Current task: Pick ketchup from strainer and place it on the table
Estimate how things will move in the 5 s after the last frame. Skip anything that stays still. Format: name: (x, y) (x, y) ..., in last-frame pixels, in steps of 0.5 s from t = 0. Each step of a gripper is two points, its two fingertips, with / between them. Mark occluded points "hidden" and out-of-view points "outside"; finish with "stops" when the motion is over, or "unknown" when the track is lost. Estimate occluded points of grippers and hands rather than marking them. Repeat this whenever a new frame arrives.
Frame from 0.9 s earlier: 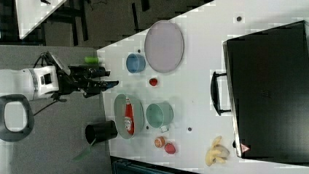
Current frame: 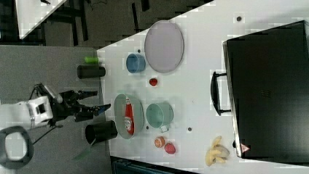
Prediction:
red ketchup bottle: (129, 118) (129, 118) (129, 118) (129, 118) (129, 118) (129, 118) (114, 113) (97, 107) (93, 97) (115, 79) (137, 83)
black robot gripper: (111, 105)/(98, 93) (101, 112)/(90, 108) (101, 117)/(93, 118) (116, 120)/(109, 120) (131, 123)/(126, 123) (134, 122)/(130, 121) (118, 118)/(114, 117) (101, 114)/(95, 113) (96, 105)/(90, 105) (118, 89)/(111, 88) (140, 92)/(134, 91)

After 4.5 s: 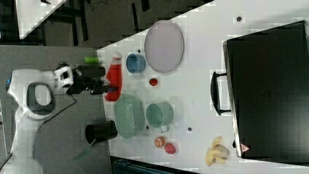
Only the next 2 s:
red ketchup bottle: (114, 79) (136, 83) (159, 86) (176, 92) (186, 101)
black robot gripper: (117, 89)/(111, 88) (139, 92)/(133, 91) (161, 95)/(155, 94) (176, 98)/(167, 94) (181, 99)/(168, 92)

